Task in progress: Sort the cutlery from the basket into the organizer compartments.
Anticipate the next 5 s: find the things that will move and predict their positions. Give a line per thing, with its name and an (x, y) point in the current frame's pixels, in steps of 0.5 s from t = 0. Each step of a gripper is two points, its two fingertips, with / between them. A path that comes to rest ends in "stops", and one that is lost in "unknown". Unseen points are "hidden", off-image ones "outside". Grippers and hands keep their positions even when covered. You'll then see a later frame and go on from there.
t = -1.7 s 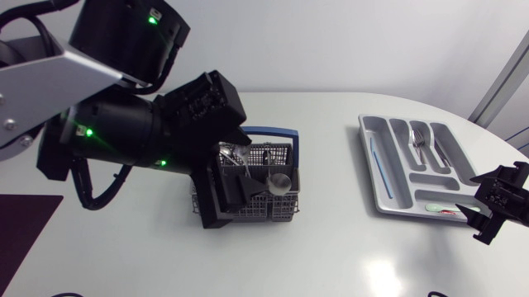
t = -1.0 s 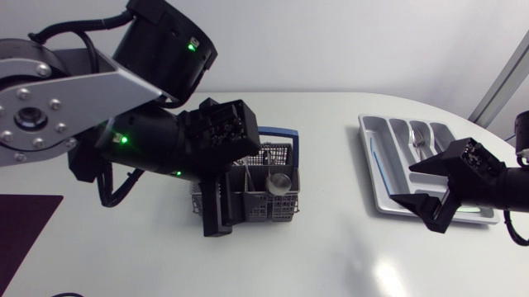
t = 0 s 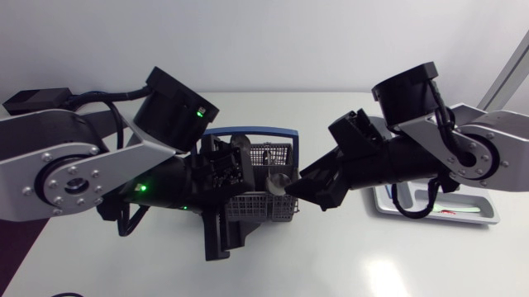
large metal spoon: (278, 188) (277, 182) (277, 176) (278, 172) (282, 179) (286, 186) (292, 191) (300, 191) (305, 178) (310, 161) (322, 126)
robot's left gripper: (251, 185)/(256, 234) (246, 190)/(252, 238) (247, 189)/(253, 237) (252, 180)/(259, 228) (263, 175)/(264, 225) (264, 196)/(256, 239) (259, 201)/(254, 223) (254, 215)/(251, 222) (259, 223)/(259, 223) (260, 211)/(260, 211) (277, 181)/(277, 181)
robot's right gripper: (284, 193)/(301, 176) (274, 190)/(280, 184) (273, 184)/(273, 184) (280, 161)/(280, 161) (302, 178)/(302, 178) (306, 191)/(306, 191) (313, 196)/(313, 196) (317, 201)/(317, 201) (335, 216)/(326, 180) (336, 195)/(335, 150) (291, 178)/(303, 143)

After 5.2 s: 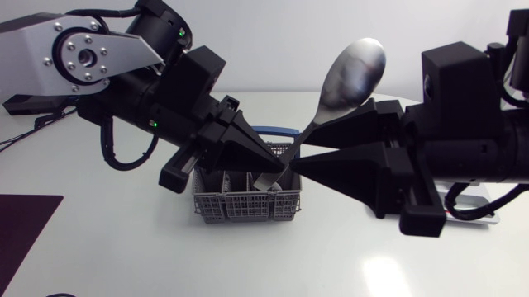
large metal spoon: (326, 111) (326, 110) (334, 110) (375, 108) (410, 108) (420, 116) (416, 128) (412, 136) (408, 142) (406, 145) (405, 147)
robot's left gripper: (282, 178)/(282, 178) (284, 178)/(284, 178) (282, 147)/(281, 165) (250, 123)/(257, 143) (252, 137)/(265, 177) (254, 149)/(264, 193) (252, 156)/(260, 202) (255, 158)/(262, 204) (253, 158)/(261, 205) stops
robot's right gripper: (285, 166)/(296, 139) (291, 138)/(295, 131) (302, 133)/(302, 133) (355, 125)/(355, 125) (405, 117)/(405, 117) (422, 121)/(422, 121) (413, 141)/(413, 141) (413, 139)/(413, 139) (406, 140)/(407, 140) (403, 143)/(406, 143) (396, 141)/(410, 138)

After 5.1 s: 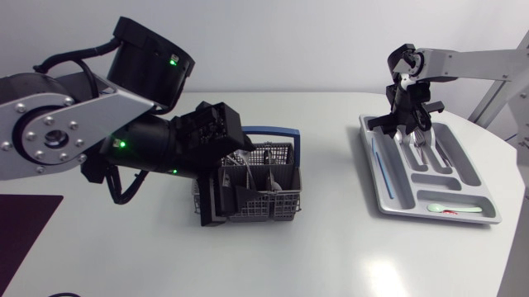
robot's left gripper: (254, 156)/(261, 205) (257, 175)/(259, 226) (252, 185)/(253, 236) (247, 184)/(250, 236) (243, 181)/(247, 231) stops
robot's right gripper: (392, 139)/(408, 135) (367, 138)/(386, 132) (314, 162)/(331, 152) (280, 184)/(297, 172) (272, 193)/(284, 184) (271, 194)/(279, 188) (275, 189)/(282, 184) (280, 185)/(288, 179) (281, 180)/(290, 175) (281, 183)/(288, 179) (282, 182)/(283, 181)

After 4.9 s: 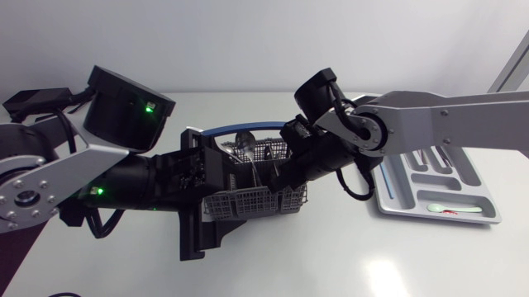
small white spoon: hidden hidden (324, 139) (395, 162) (466, 186) (468, 202) (460, 209) stops
robot's left gripper: (240, 179)/(243, 231) (241, 183)/(244, 236) (241, 184)/(244, 236) (240, 184)/(244, 236) (239, 183)/(243, 235) (232, 180)/(239, 229) (232, 180)/(240, 229) (230, 178)/(238, 227) (217, 168)/(229, 214) (207, 163)/(222, 206) (203, 162)/(220, 202)
robot's right gripper: (281, 182)/(283, 181) (282, 176)/(283, 176) (323, 131)/(323, 131) (422, 137)/(422, 137) (462, 180)/(462, 180) (464, 196)/(464, 196) (446, 205)/(455, 204) (441, 198)/(473, 194) (393, 179)/(425, 168) (316, 174)/(344, 157) (264, 175)/(291, 156)

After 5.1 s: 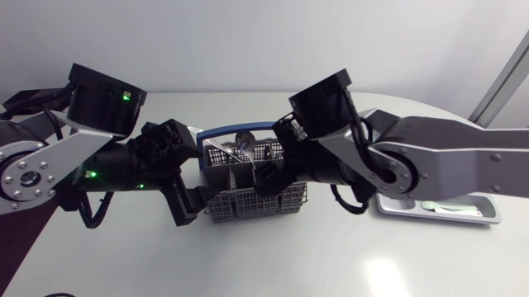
grey cutlery basket with blue handle: (253, 174) (253, 174) (253, 174) (253, 174) (253, 174) (254, 174) (259, 173) (260, 173) (262, 173) (266, 173) (266, 174)
robot's right gripper: (260, 173)/(287, 156) (245, 166)/(268, 154) (246, 167)/(263, 158) (244, 159)/(260, 151) (246, 158)/(259, 152) (250, 157)/(254, 155) (254, 157)/(255, 157) (254, 161)/(255, 160) (261, 170)/(262, 169) (269, 160)/(270, 159) (292, 118)/(293, 117)

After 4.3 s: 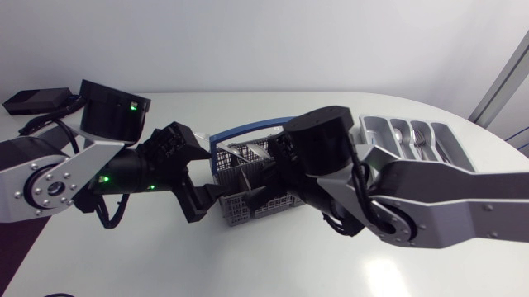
slender metal spoon: hidden hidden hidden (403, 110) (415, 118) (423, 125) (417, 132) (414, 134) (412, 136) (411, 140) (410, 144)
robot's right gripper: (266, 166)/(267, 166) (270, 133)/(272, 132) (336, 103)/(337, 103) (397, 108)/(398, 108) (425, 118)/(426, 118) (418, 123)/(418, 123) (411, 129)/(411, 129) (409, 132)/(409, 132) (405, 134)/(406, 135) (403, 138)/(403, 138) (404, 137)/(407, 140)

